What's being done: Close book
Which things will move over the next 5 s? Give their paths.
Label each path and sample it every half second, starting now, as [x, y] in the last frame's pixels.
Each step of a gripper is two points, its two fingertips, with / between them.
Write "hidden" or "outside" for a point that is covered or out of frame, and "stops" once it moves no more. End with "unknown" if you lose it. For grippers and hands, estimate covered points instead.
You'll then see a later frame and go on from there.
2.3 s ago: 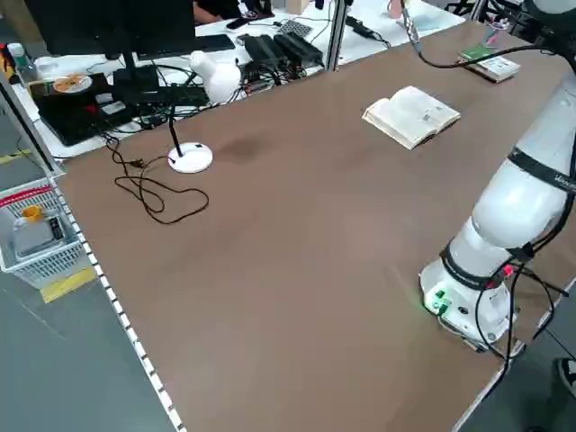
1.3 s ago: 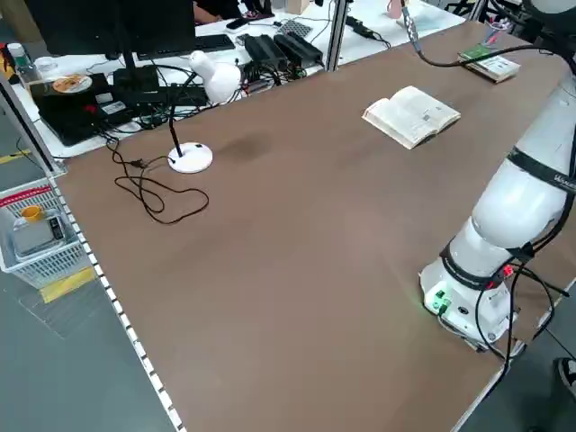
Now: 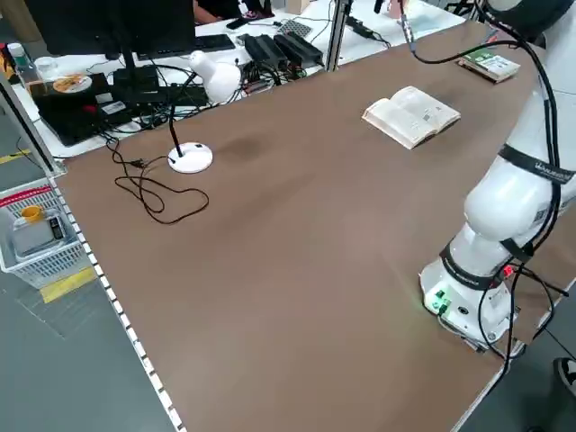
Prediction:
black two-finger gripper: [347, 14]/[377, 13] [348, 24]/[378, 23] [350, 30]/[379, 29] [352, 37]/[381, 35] [356, 44]/[384, 43] [358, 51]/[386, 50] [358, 56]/[386, 55] [358, 62]/[386, 60] [359, 64]/[387, 62] stops

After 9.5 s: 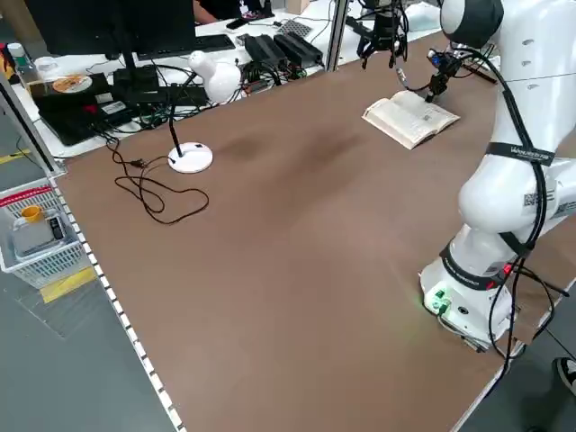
black two-finger gripper: [364, 69]/[392, 68] [365, 71]/[396, 71] [367, 73]/[400, 74] [369, 75]/[404, 77] [370, 77]/[404, 82] [370, 80]/[404, 86] [371, 83]/[404, 90] [371, 89]/[405, 97] [370, 93]/[404, 101] stops

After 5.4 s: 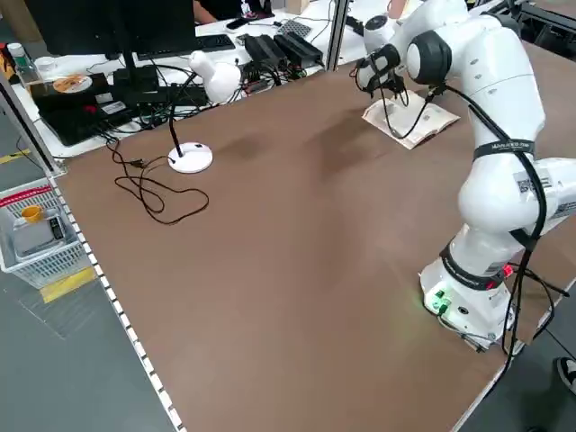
black two-finger gripper: [373, 98]/[406, 106] [375, 100]/[408, 108] [378, 102]/[409, 111] [380, 101]/[411, 111] [380, 100]/[411, 110] [380, 99]/[410, 108] [381, 97]/[410, 106] [381, 94]/[410, 103] stops

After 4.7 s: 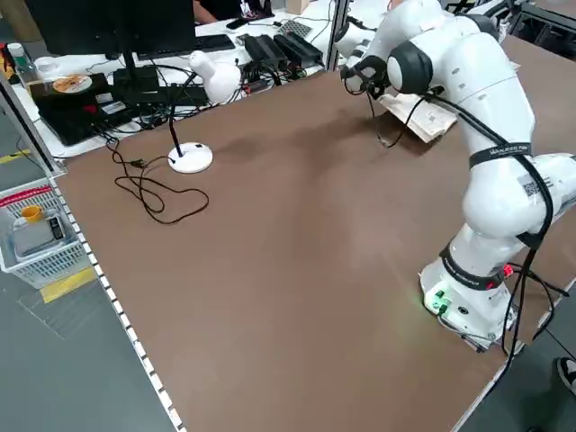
white paperback book: [419, 114] [420, 113] [421, 112] [421, 110] [422, 110] [424, 109] stops
black two-finger gripper: [383, 92]/[410, 101] [382, 91]/[410, 100] [382, 90]/[410, 99] [382, 90]/[410, 99] [383, 89]/[410, 98] [388, 88]/[416, 96] [392, 86]/[419, 95] [395, 85]/[423, 93] [398, 84]/[426, 92] stops

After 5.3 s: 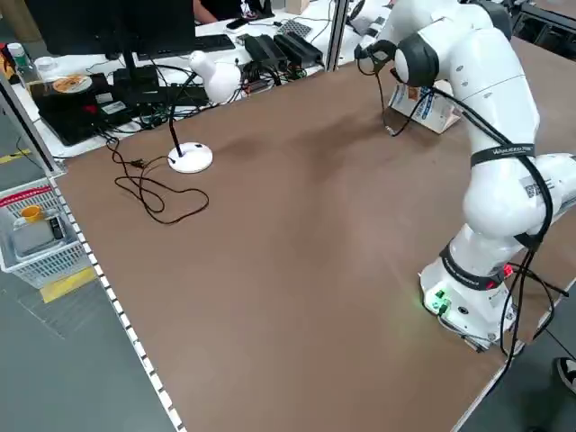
black two-finger gripper: [403, 82]/[431, 90] [404, 80]/[431, 88] [404, 78]/[432, 86] [397, 66]/[425, 71] [387, 51]/[417, 54] [374, 37]/[405, 40] [362, 26]/[393, 30] [356, 18]/[385, 20] [349, 9]/[378, 10] [341, 8]/[370, 9] [333, 7]/[363, 7]

